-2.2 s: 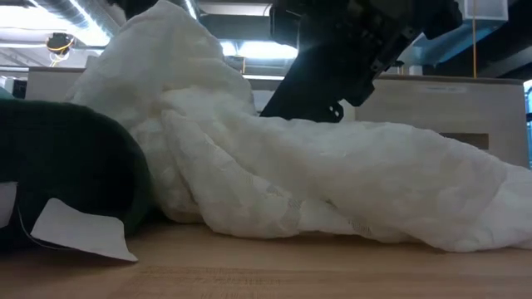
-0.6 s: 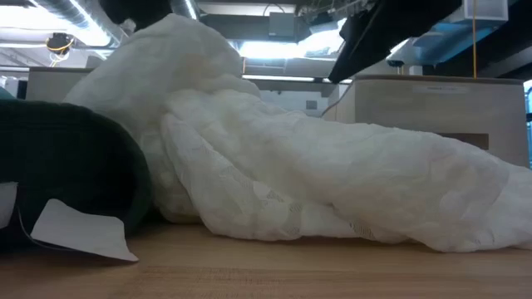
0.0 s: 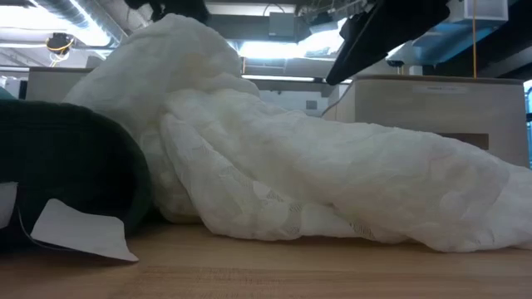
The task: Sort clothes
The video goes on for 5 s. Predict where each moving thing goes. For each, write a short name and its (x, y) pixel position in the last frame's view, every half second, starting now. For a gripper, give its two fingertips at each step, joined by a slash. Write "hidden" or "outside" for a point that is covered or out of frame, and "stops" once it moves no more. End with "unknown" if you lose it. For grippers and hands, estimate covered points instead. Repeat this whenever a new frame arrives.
white lace garment: (278, 155) (303, 168) (311, 174) (319, 180) (302, 149) (300, 131) (259, 123) (206, 115) (154, 108) (160, 121) (160, 122)
dark green sweater: (75, 170) (75, 170) (79, 171) (84, 173) (87, 172) (91, 168) (90, 166) (87, 165) stops
left gripper: (173, 56)/(186, 56) (154, 116)/(181, 115) (165, 137)/(183, 135) (176, 158)/(186, 156) (192, 76)/(200, 74) outside outside outside outside (166, 50)/(173, 48) (166, 71)/(179, 69)
right gripper: (326, 81)/(332, 85) (327, 83)/(334, 87) (336, 90)/(342, 94) (344, 97)/(350, 101) (358, 99)/(367, 103) (365, 93)/(374, 98) (364, 91)/(372, 96) (361, 90)/(368, 95) (357, 90)/(364, 94) (356, 101)/(363, 105) (360, 110)/(367, 114)

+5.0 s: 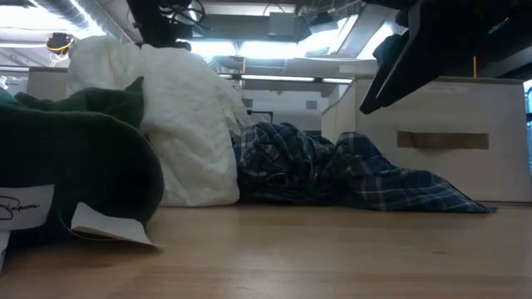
white lace garment: (160, 122) (160, 122) (160, 122) (160, 122) (160, 123) (162, 125) (163, 123) (170, 43) (140, 56) hidden hidden
dark green sweater: (85, 164) (85, 164) (85, 164) (85, 164) (85, 164) (85, 164) (85, 164) (91, 163) (96, 166) stops
left gripper: (166, 71)/(179, 69) (166, 47)/(181, 50) (171, 23)/(187, 28) (174, 27)/(185, 31) (169, 52)/(177, 52) (169, 66)/(175, 65) (175, 66)/(180, 65) outside (144, 21)/(149, 20) (136, 78)/(142, 78) (129, 104)/(150, 104)
right gripper: (360, 110)/(367, 114) (359, 109)/(366, 114) (359, 109)/(365, 113) (356, 107)/(363, 112) (355, 105)/(362, 110) stops

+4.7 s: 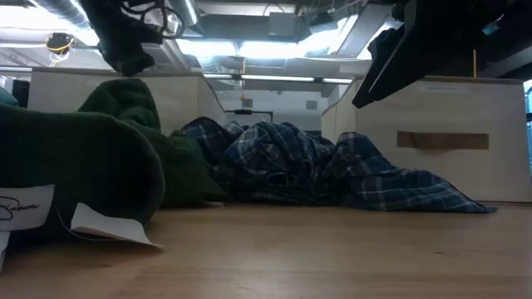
blue plaid shirt: (316, 169) (316, 169) (316, 169) (316, 169) (316, 169) (316, 169) (317, 171) (318, 175) (318, 171) (323, 151) (313, 120)
left gripper: (133, 101)/(140, 101) (137, 82)/(154, 77) (158, 29)/(164, 12) outside outside outside (88, 162)/(101, 154) (92, 160)/(104, 153) (98, 156)/(108, 150) (105, 151)/(113, 147) (109, 148)/(116, 145)
right gripper: (352, 103)/(359, 108) (351, 103)/(359, 108) (351, 103)/(357, 108) (349, 102)/(356, 107) (318, 104)/(325, 108) (279, 108)/(286, 111) (262, 138)/(270, 135) (273, 182)/(280, 174) (276, 179)/(281, 176) (286, 123)/(293, 122) outside

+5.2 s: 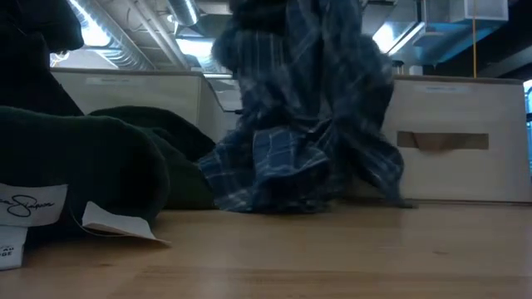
blue plaid shirt: (303, 108) (337, 90) (361, 117) (374, 135) (377, 140) stops
right gripper: outside outside (381, 46)/(387, 46) (394, 112)/(401, 112) (392, 137)/(399, 137) (387, 135)/(402, 137) (392, 108)/(407, 110) (312, 33)/(321, 46) (308, 49)/(322, 52) (338, 80)/(360, 96) (321, 96)/(342, 112)

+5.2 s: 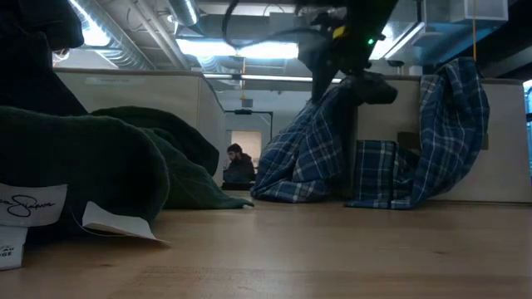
blue plaid shirt: (377, 140) (375, 131) (374, 121) (387, 124) (397, 130) (397, 135) (399, 135) (399, 135) (399, 135) (400, 137) (402, 140)
right gripper: (314, 103)/(334, 119) (322, 81)/(336, 90) (329, 58)/(337, 61) (374, 71)/(381, 71) (407, 97)/(414, 97) (397, 135)/(404, 135) (401, 130)/(413, 130) (389, 82)/(396, 81) (345, 68)/(351, 67) (347, 91)/(355, 94) (356, 108)/(366, 112)

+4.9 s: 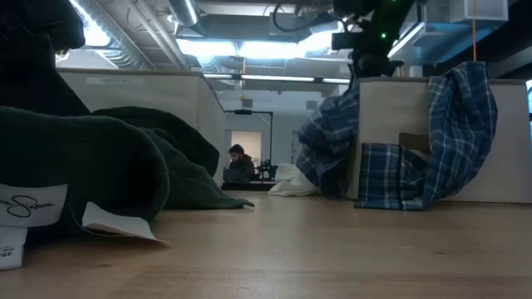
blue plaid shirt: (402, 140) (402, 140) (424, 126) (436, 141) (441, 146) stops
right gripper: (355, 108)/(366, 112) (362, 110)/(369, 112) (394, 90)/(401, 90) (419, 126)/(426, 126) (418, 137)/(426, 137) (411, 137)/(426, 139) (420, 112)/(435, 114) (418, 63)/(433, 67) (417, 95)/(434, 96) (416, 127)/(436, 125) (420, 162)/(443, 167)

